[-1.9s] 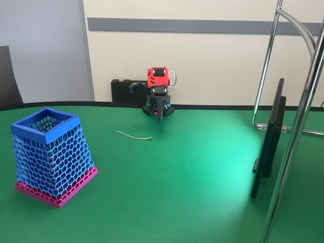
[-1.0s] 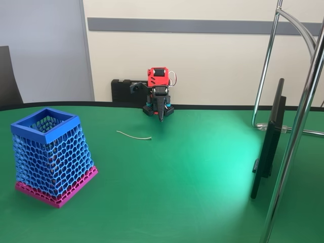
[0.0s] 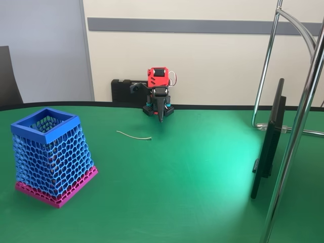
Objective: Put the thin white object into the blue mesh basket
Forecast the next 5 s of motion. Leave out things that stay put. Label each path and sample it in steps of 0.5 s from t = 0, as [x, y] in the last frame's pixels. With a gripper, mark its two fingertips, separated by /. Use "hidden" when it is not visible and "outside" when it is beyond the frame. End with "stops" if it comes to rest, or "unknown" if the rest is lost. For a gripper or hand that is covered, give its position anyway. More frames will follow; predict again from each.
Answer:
gripper: [161, 123]/[161, 123] [162, 116]/[162, 116] [157, 110]/[157, 110] [148, 106]/[148, 106] [143, 104]/[143, 104] [141, 108]/[141, 108] [143, 117]/[143, 117] [147, 125]/[146, 127] [150, 132]/[149, 134] [150, 134]/[150, 137] [149, 136]/[148, 139]

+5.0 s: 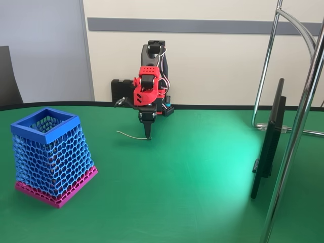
thin white curved cable: [134, 136] [134, 136] [135, 135] [135, 135] [133, 133] [127, 128] [110, 111] [90, 94] [69, 91] [61, 99] hidden
gripper: [149, 136]/[148, 139] [148, 137]/[148, 140] [149, 138]/[149, 141] [149, 138]/[149, 139] [149, 137]/[148, 137] [143, 133]/[143, 134] [127, 115]/[127, 114] [104, 95]/[103, 94] [80, 91]/[79, 89] [71, 99]/[70, 98] [51, 101]/[41, 88]

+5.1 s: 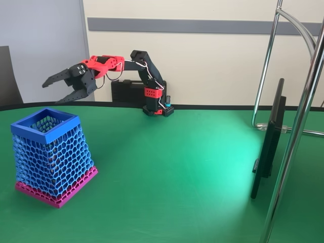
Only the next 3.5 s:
gripper: [50, 103]/[37, 86] [55, 101]/[34, 81] [84, 93]/[69, 80] [122, 103]/[119, 100] [150, 111]/[150, 111] [157, 117]/[157, 117] [157, 122]/[157, 122] [157, 122]/[157, 122]

